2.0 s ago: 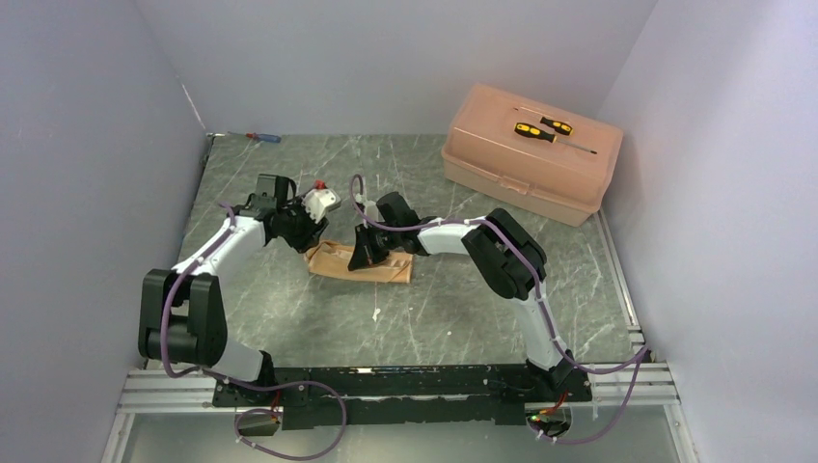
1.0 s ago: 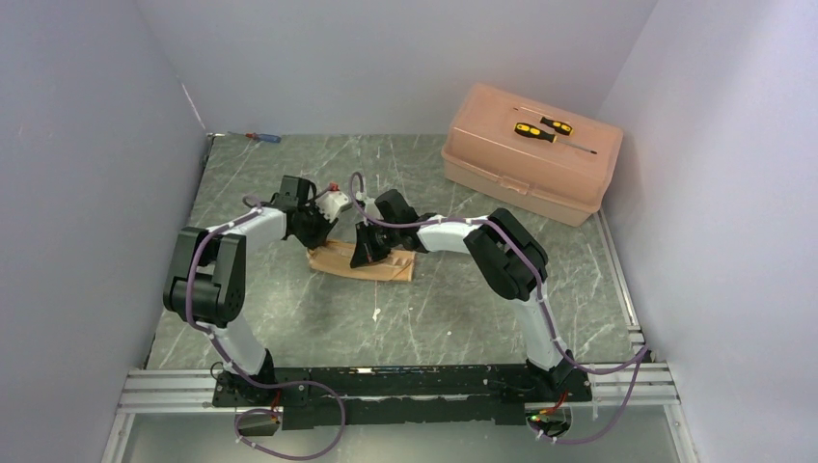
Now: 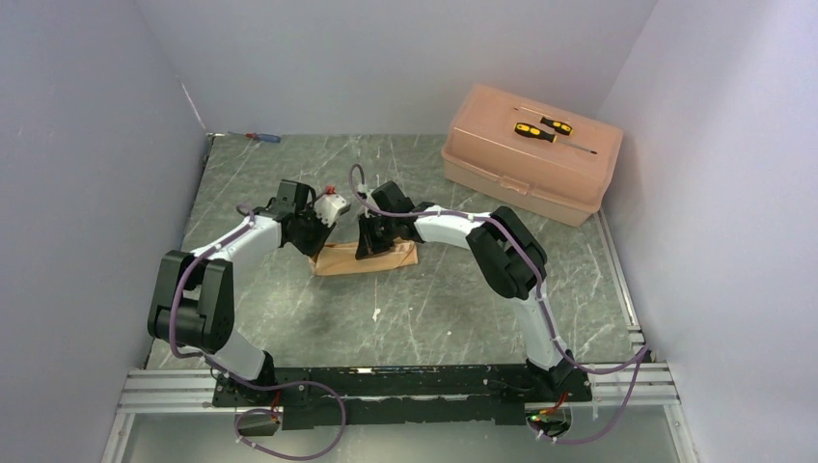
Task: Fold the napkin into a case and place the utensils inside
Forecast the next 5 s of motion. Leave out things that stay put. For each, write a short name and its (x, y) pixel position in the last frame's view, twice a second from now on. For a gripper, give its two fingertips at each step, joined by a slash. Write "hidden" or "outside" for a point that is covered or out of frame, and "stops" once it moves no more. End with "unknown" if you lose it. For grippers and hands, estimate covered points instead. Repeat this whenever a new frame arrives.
robot's left gripper: (319, 246)/(322, 249) (321, 236)/(325, 241) (322, 267)/(324, 271) (321, 262)/(323, 265) (322, 265)/(324, 267) (323, 260)/(326, 263) (321, 251)/(325, 254) (314, 242)/(321, 246) (319, 244)/(324, 248) (321, 246)/(321, 246) (325, 251)/(325, 251)
robot's right gripper: (359, 257)/(359, 257) (359, 257)/(359, 257) (358, 257)/(358, 257) (355, 257)/(355, 257) (334, 246)/(334, 246) stops

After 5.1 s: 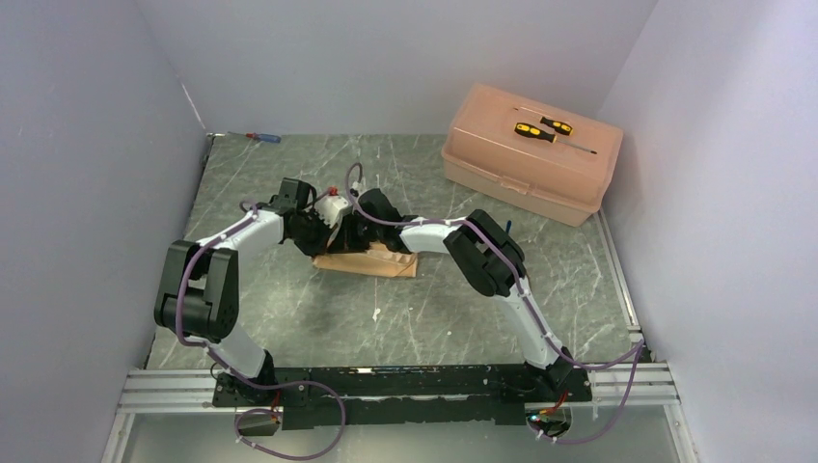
robot's right gripper: (331, 250)/(331, 250) (331, 248)/(331, 248) (336, 233)/(336, 234) (347, 250)/(347, 250) (345, 254)/(346, 254) (342, 252)/(343, 252) (342, 252)/(343, 252) (342, 252)/(342, 252) (351, 251)/(351, 251) (331, 234)/(332, 234) (331, 250)/(331, 250)

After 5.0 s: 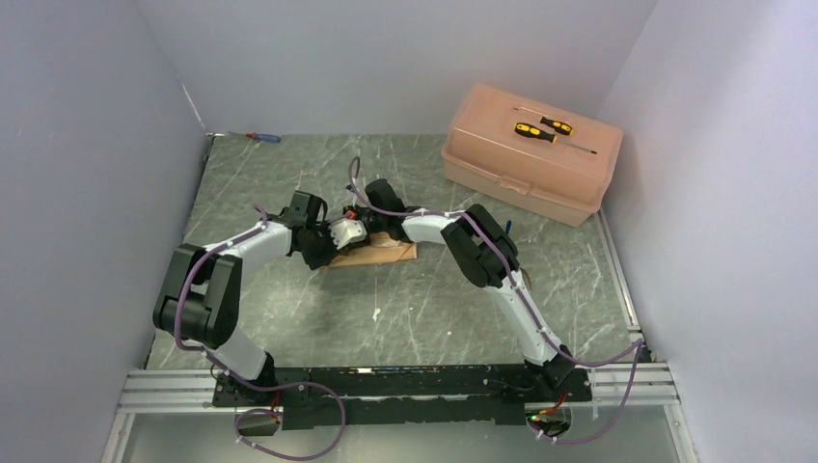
tan cloth napkin: (367, 249) (366, 251) (366, 250) (371, 249) (372, 250) (366, 256) (356, 256) (354, 257) (353, 254) (359, 269) (365, 305)
robot's left gripper: (325, 256)/(328, 264) (306, 218)/(316, 249) (321, 246)/(318, 279) (329, 248)/(325, 263) (328, 255)/(328, 256) (320, 272)/(319, 272) (314, 266)/(314, 266) (311, 265)/(311, 266) (312, 255)/(312, 255) (315, 252)/(315, 252) (321, 296)/(321, 296)
robot's right gripper: (331, 250)/(331, 250) (332, 250)/(332, 250) (332, 250)/(332, 250) (336, 248)/(336, 248) (342, 246)/(343, 246) (404, 216)/(431, 200) (385, 283)/(394, 248) (362, 274)/(366, 241) (359, 258)/(360, 256) (365, 274)/(365, 272) (374, 314)/(374, 313)

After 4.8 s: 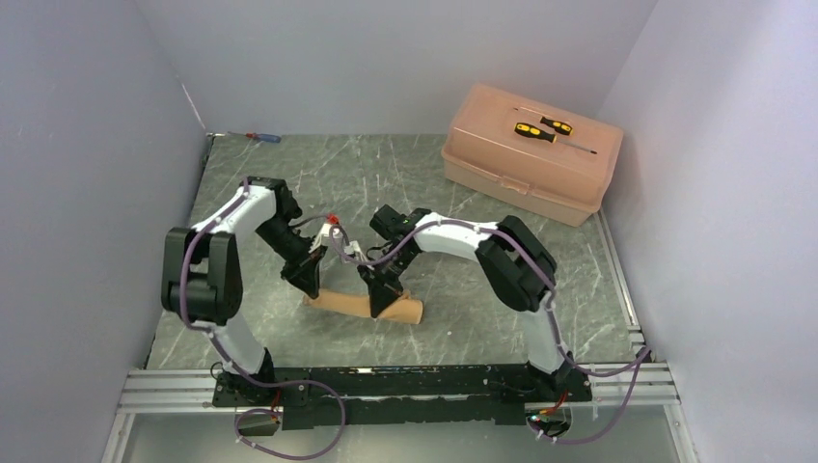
tan cloth napkin: (366, 306) (365, 303) (363, 297) (363, 294) (363, 294) (360, 294) (359, 293) (359, 293) (359, 294) (359, 294) (354, 289)
robot's left gripper: (319, 295)/(318, 295) (321, 293)/(321, 293) (318, 289)/(318, 289) (320, 289)/(320, 289) (319, 289)/(319, 289) (306, 279)/(316, 278) (298, 236)/(311, 241) (325, 281)/(326, 281) (317, 288)/(317, 288) (317, 291)/(318, 291) (312, 281)/(326, 289)
robot's right gripper: (372, 316)/(372, 315) (376, 302)/(374, 292) (392, 271)/(395, 261) (368, 294)/(368, 294) (353, 285)/(353, 285) (357, 292)/(357, 292) (356, 291)/(357, 291) (356, 291)/(356, 291) (356, 291)/(356, 291) (361, 277)/(363, 275) (422, 216)/(430, 212)

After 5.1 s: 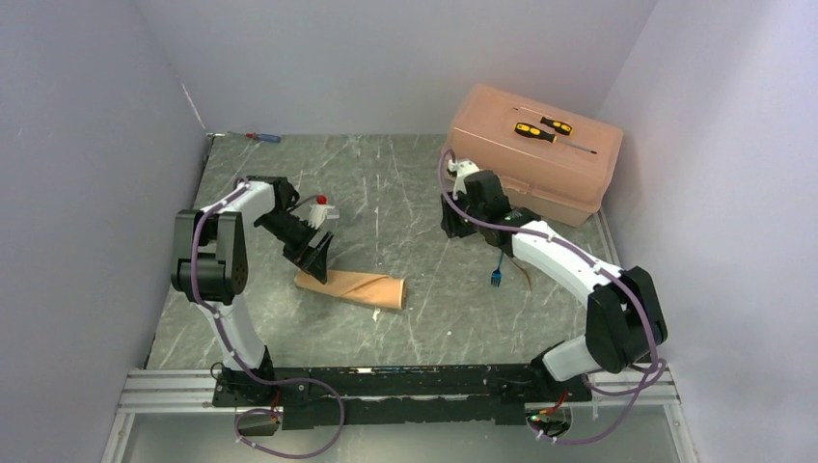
copper fork: (510, 258) (510, 258) (510, 258) (510, 258) (510, 258) (509, 251) (471, 251) (402, 257) (346, 260) (346, 249) (348, 251)
robot's left gripper: (312, 272)/(327, 281) (307, 234)/(324, 247) (269, 186)/(297, 199) (275, 187)/(303, 197) (274, 184)/(302, 194) (270, 171)/(299, 183) (277, 181)/(303, 194) (309, 201)/(322, 218) (315, 217)/(322, 237) (333, 242)/(335, 258) (334, 253)/(334, 253)
robot's right gripper: (443, 224)/(454, 221) (476, 224)/(512, 224) (495, 223)/(530, 230) (504, 267)/(535, 280) (511, 267)/(537, 280) (515, 274)/(516, 274) (473, 254)/(474, 254) (386, 259)/(386, 259) (377, 271)/(377, 271) (374, 257)/(374, 257) (375, 260)/(380, 256)

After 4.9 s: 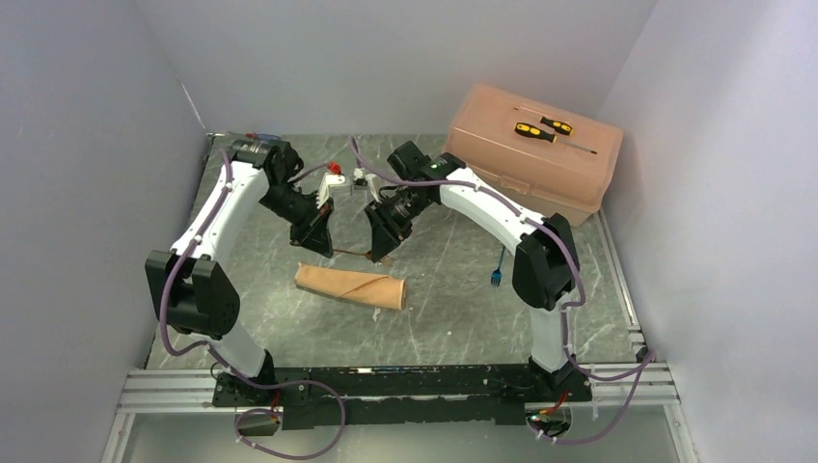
copper fork: (348, 252) (349, 240) (346, 237) (372, 263) (400, 294) (397, 298) (395, 298) (397, 292) (392, 289) (380, 289) (374, 288)
robot's left gripper: (333, 254)/(333, 254) (337, 245)/(337, 245) (338, 241)/(338, 241) (317, 251)/(321, 255) (305, 274)/(307, 276) (305, 276)/(307, 278) stops
robot's right gripper: (373, 260)/(377, 256) (394, 241)/(401, 238) (389, 239)/(390, 238) (411, 265)/(411, 265) (437, 295)/(438, 295) (434, 299)/(434, 299) (430, 303)/(431, 303) (435, 300)/(436, 300) (430, 301)/(430, 301) (421, 297)/(422, 298) (411, 294)/(412, 294)

